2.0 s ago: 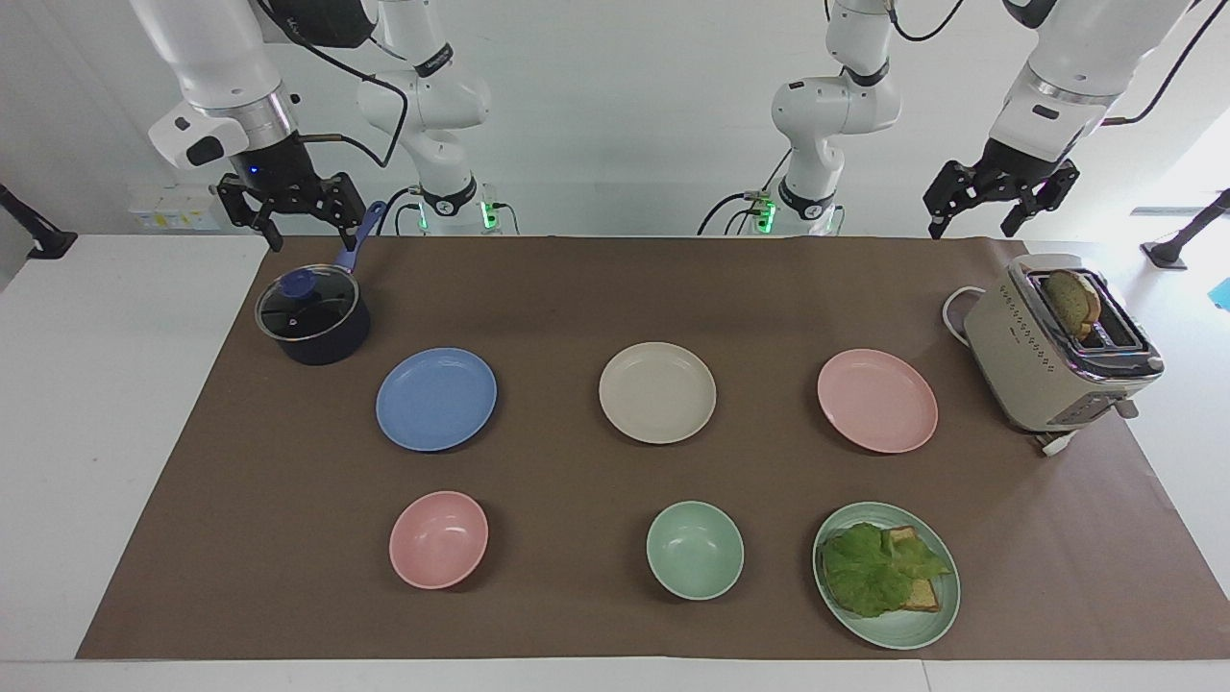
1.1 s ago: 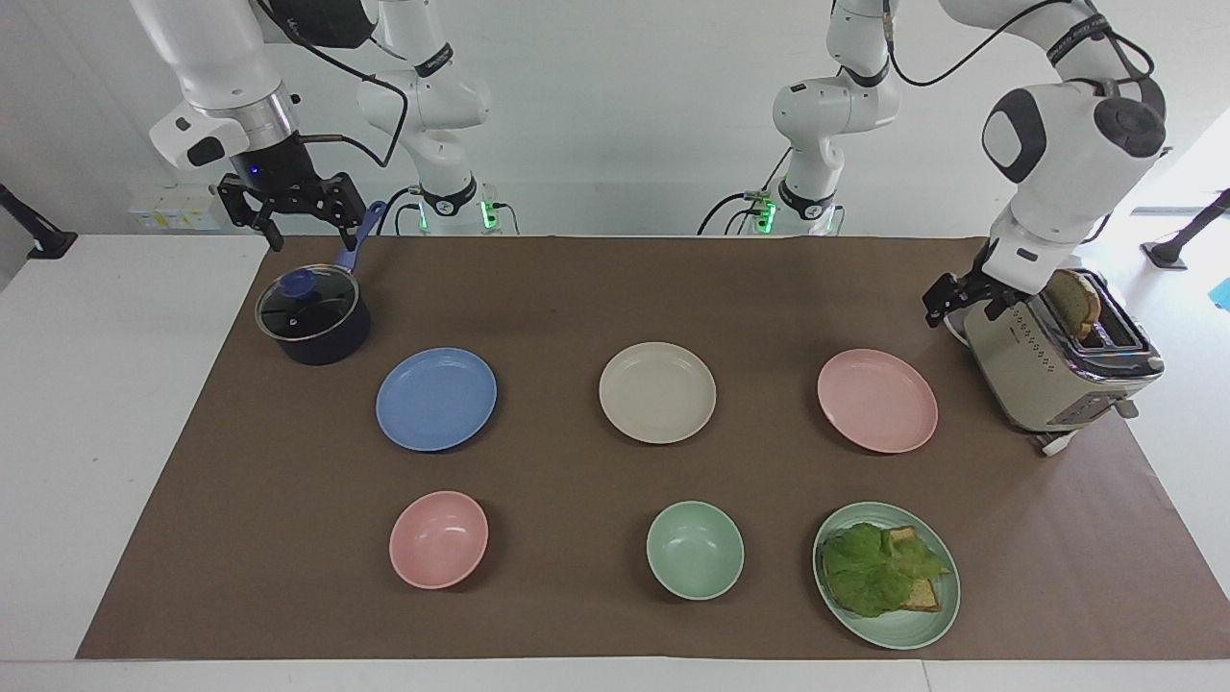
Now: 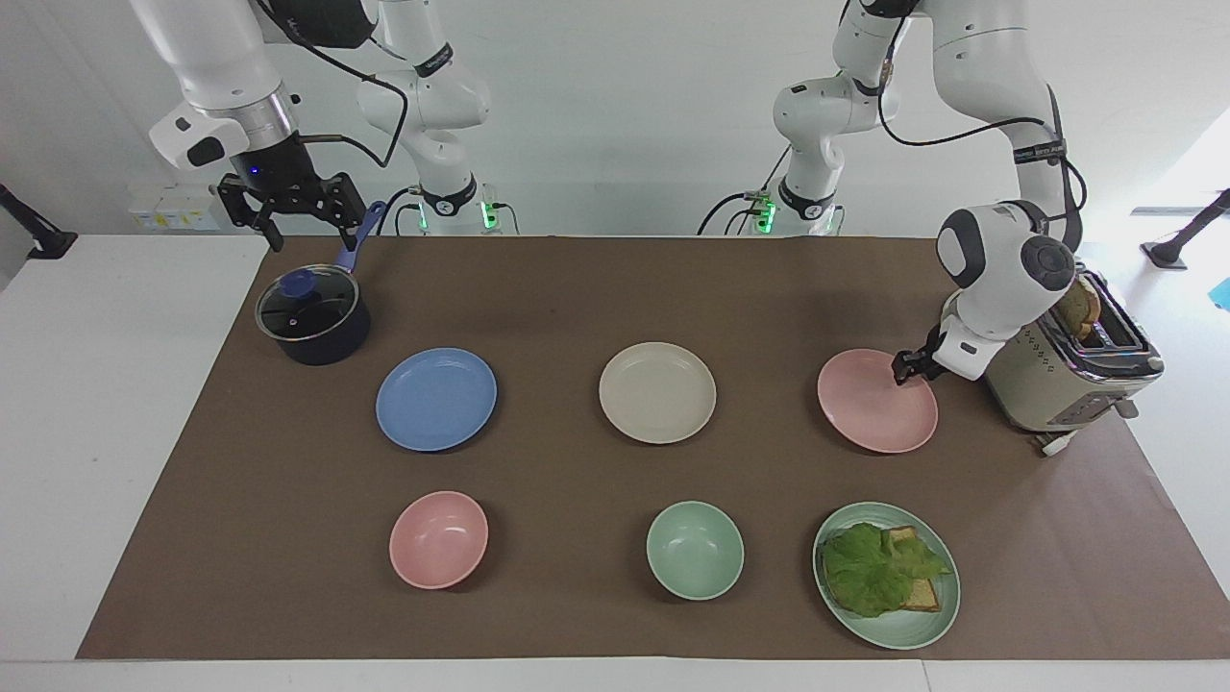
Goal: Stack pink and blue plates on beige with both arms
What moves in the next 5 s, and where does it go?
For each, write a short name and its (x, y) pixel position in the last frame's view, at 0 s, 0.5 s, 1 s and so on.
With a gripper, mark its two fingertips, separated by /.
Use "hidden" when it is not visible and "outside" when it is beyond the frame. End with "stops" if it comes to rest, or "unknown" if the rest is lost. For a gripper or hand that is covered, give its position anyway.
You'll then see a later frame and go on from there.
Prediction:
pink plate: (876, 400) (867, 385) (854, 349) (750, 354) (668, 372) (662, 388) stops
robot's left gripper: (900, 382)/(933, 376) (918, 371)/(921, 371) (916, 332)/(917, 332) (804, 336)/(806, 335) (720, 353)/(723, 352) (710, 374)/(712, 373) (701, 375)/(734, 367) (784, 349)/(832, 340) (911, 266)/(973, 264) (947, 223)/(1013, 220) (946, 223)/(1012, 220)

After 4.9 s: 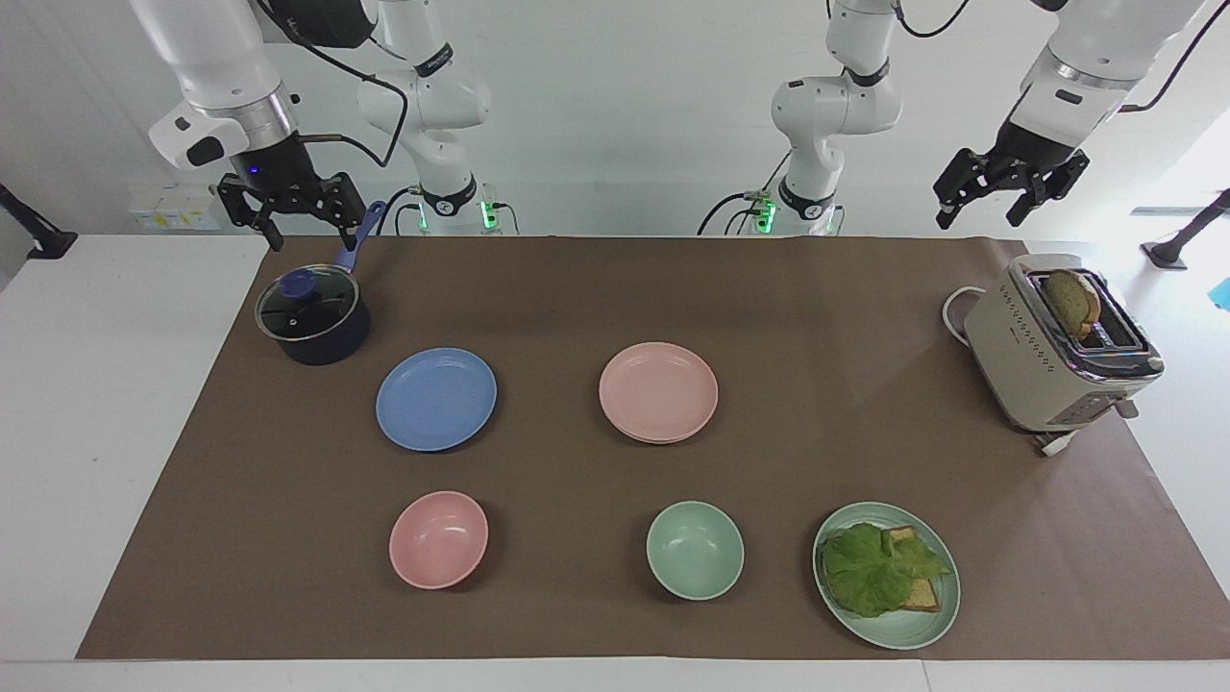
blue plate: (436, 398) (436, 398) (436, 398) (436, 398) (436, 398) (436, 398) (439, 395) (451, 382) (470, 367) (515, 351) (596, 348)
robot's right gripper: (281, 246)/(349, 246) (282, 247)/(351, 247) (322, 326)/(383, 322) (338, 362)/(397, 358) (352, 387)/(408, 380) (355, 410)/(408, 399) (380, 408)/(396, 404) (385, 401)/(388, 400) (406, 366)/(409, 366) (450, 354)/(453, 353) (538, 340)/(541, 340)

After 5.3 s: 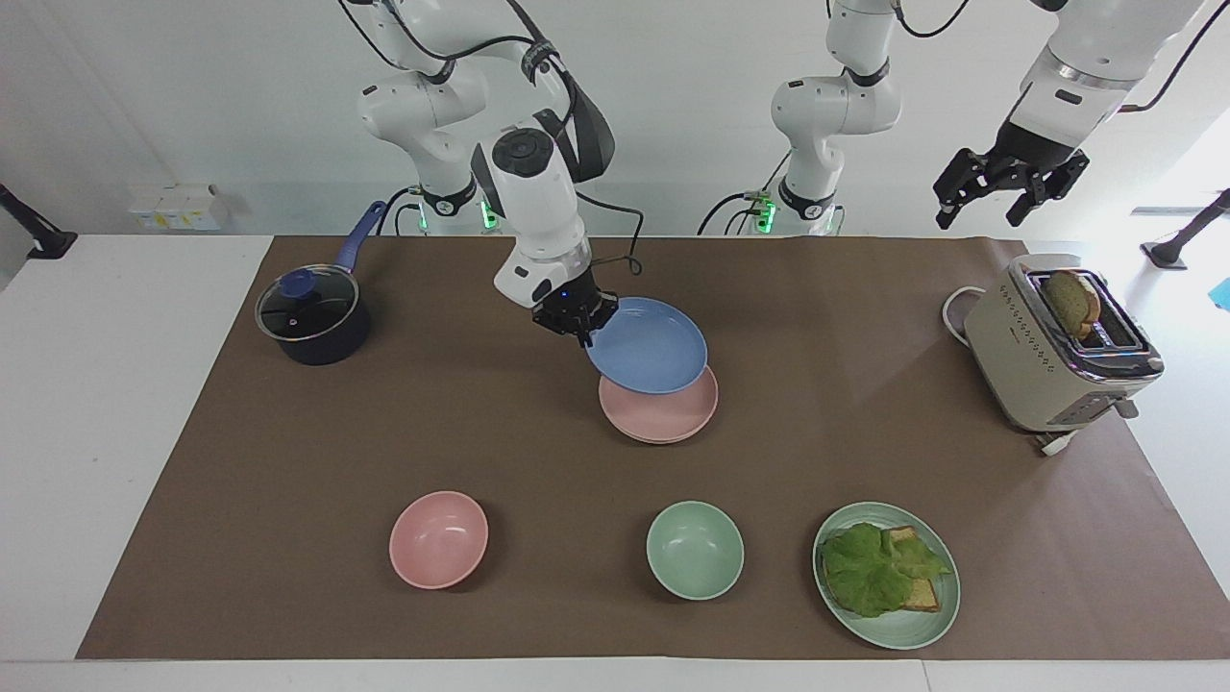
blue plate: (646, 346) (662, 373) (666, 379) (655, 386) stops
robot's right gripper: (584, 344)/(586, 343) (604, 372)/(607, 372) (608, 378)/(610, 377) (597, 383)/(605, 382) (564, 388)/(611, 383) (478, 376)/(535, 373) (391, 340)/(453, 338) (315, 299)/(381, 298) (271, 249)/(343, 248) (268, 231)/(341, 230) (271, 232)/(343, 231)

